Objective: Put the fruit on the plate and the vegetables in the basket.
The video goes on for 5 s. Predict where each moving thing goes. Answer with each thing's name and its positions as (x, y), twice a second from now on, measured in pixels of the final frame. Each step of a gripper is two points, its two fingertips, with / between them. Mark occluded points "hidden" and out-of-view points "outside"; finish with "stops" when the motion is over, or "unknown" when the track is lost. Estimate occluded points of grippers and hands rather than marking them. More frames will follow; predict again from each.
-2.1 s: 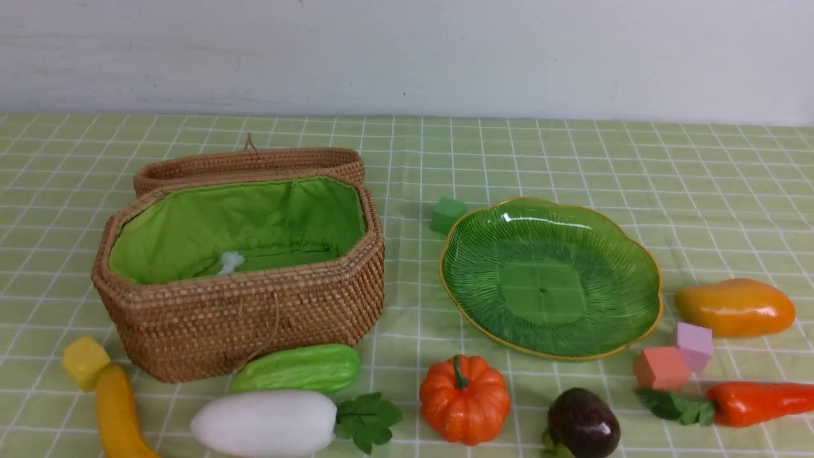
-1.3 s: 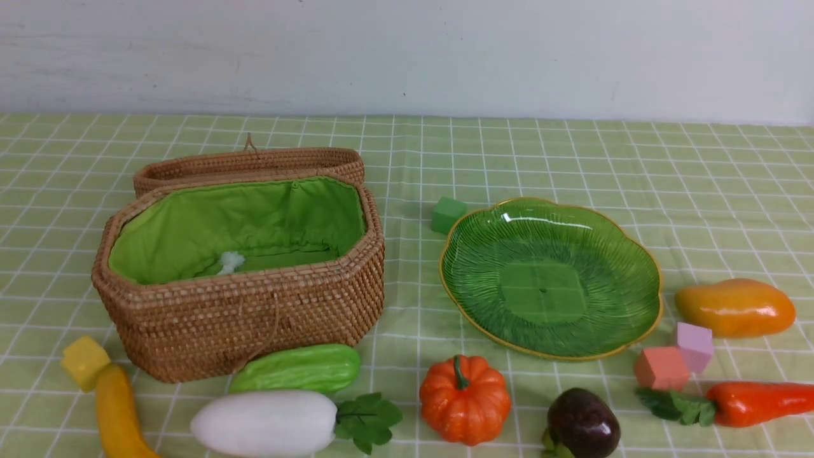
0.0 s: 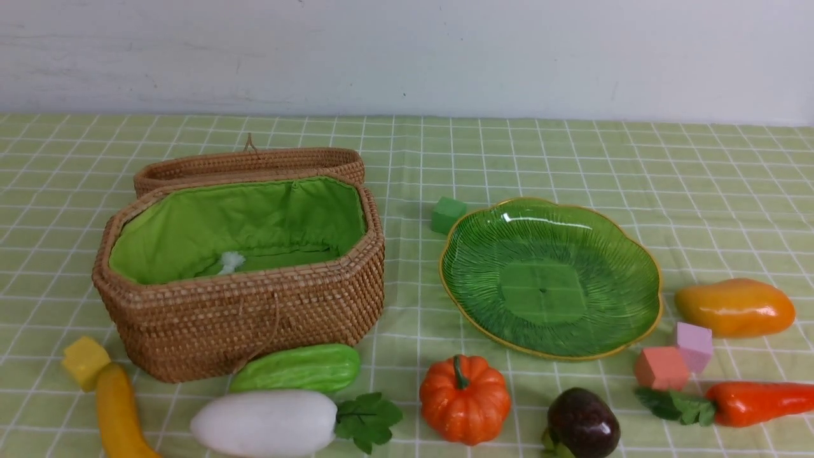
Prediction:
yellow banana: (122, 424) (122, 424) (122, 424) (122, 424) (123, 426) (117, 428) (120, 423) (260, 435) (421, 362) (572, 266) (558, 275)
robot's left gripper: outside outside/(23, 169) (92, 401)/(123, 378) (102, 452)/(136, 433) (99, 449)/(149, 424) (101, 454)/(137, 438) (84, 437)/(124, 419) outside/(249, 440) (402, 384)/(438, 371) (524, 238)/(553, 225) (501, 246)/(557, 220)

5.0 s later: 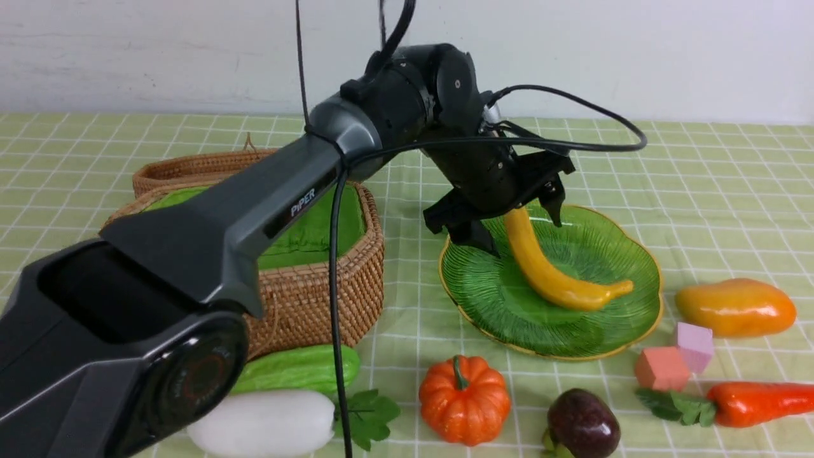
white radish with leaves: (285, 421) (285, 421) (285, 421) (285, 422) (286, 384) (290, 288) (280, 207) (235, 206) (261, 265) hidden (261, 265)
robot's left gripper: (501, 246)/(557, 220) (372, 9)/outside (198, 341)/(262, 354) (262, 385)/(282, 438) (277, 386)/(300, 452) (265, 433)/outside (236, 137)/(276, 191) (225, 195)/(263, 232) (207, 145)/(261, 194) (306, 313)/(333, 380) (310, 347)/(327, 409)

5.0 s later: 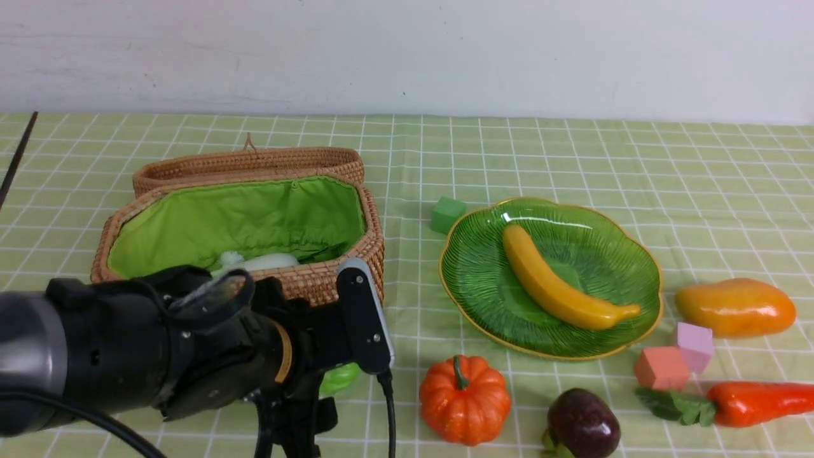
green cucumber: (296, 375) (299, 379) (301, 373) (289, 281) (256, 134) (236, 216) (282, 251) hidden hidden hidden hidden
robot's left gripper: (310, 347)/(327, 409) (295, 349)/(316, 404) (300, 363)/(319, 404) (288, 263)/(321, 304) (220, 109)/(267, 138) (210, 203)/(254, 215) (220, 227)/(279, 244) (385, 308)/(449, 334) (428, 365)/(497, 391) (435, 382)/(498, 404) (434, 382)/(497, 404)

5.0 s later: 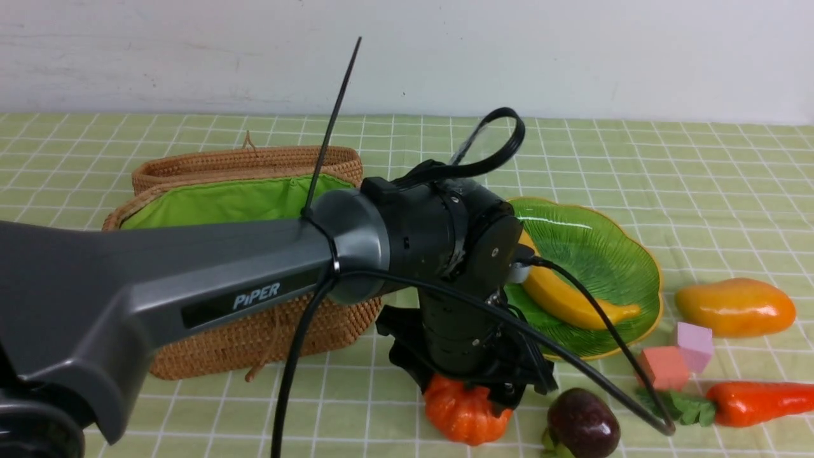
orange pumpkin: (468, 402) (490, 406) (490, 406) (490, 406) (487, 376) (433, 259) (244, 201) (245, 255) (234, 265) stops
robot's left gripper: (434, 382)/(497, 404) (468, 371)/(468, 371) (461, 362)/(485, 368) (466, 380)/(509, 391) (491, 383)/(495, 384) (429, 193)/(434, 193) (251, 192)/(255, 191) (239, 226)/(274, 216) (192, 172)/(247, 159) (131, 232)/(194, 224) outside

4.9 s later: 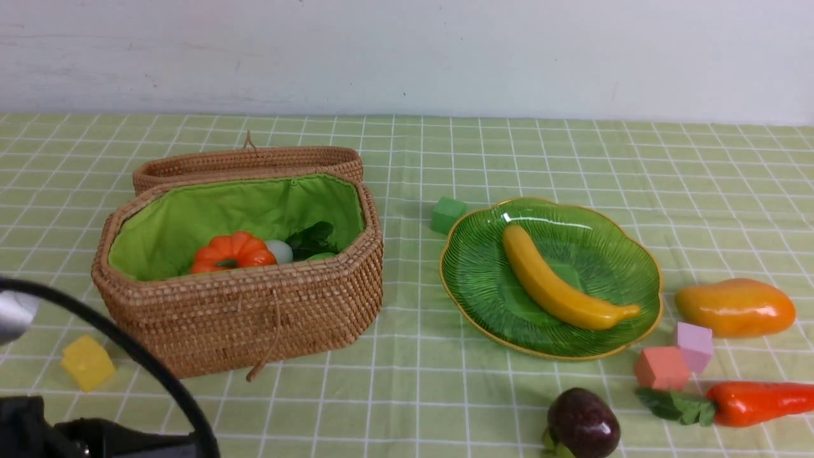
robot's left gripper: (203, 456)/(203, 456) outside (65, 383)/(65, 383) outside stops
robot's right gripper: outside outside outside outside outside outside outside outside outside (585, 417)/(625, 403) (556, 446)/(610, 419)

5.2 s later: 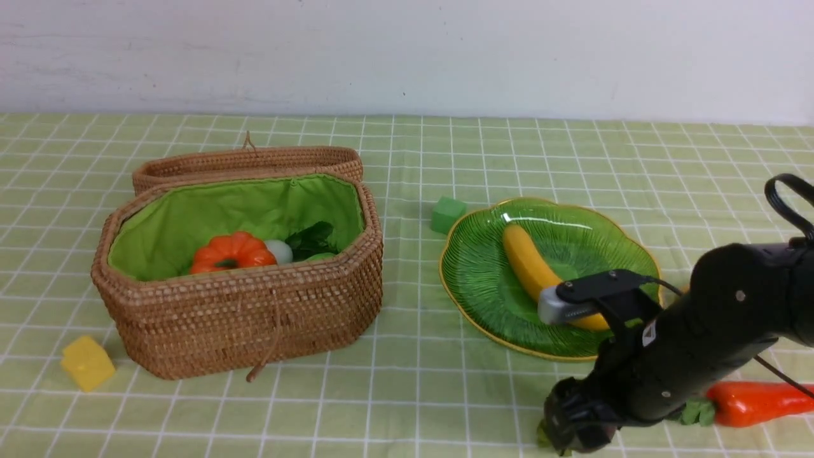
dark purple mangosteen: (579, 421) (526, 324) (501, 277) (506, 286) (506, 286) (506, 286) hidden hidden (506, 286) stops
orange carrot with leaves: (744, 403) (744, 403) (744, 403) (744, 403) (743, 403) (743, 403) (585, 359) (429, 298) (284, 173) (262, 193) (261, 219)
robot's right gripper: (554, 440)/(602, 418) (505, 256)/(557, 244) (469, 293)/(519, 295) (577, 271)/(632, 279) (766, 352)/(768, 304) (770, 426)/(763, 377) (743, 421)/(737, 387) (402, 299)/(410, 258) (270, 183)/(289, 155) (345, 142)/(387, 94) (723, 186)/(780, 207)

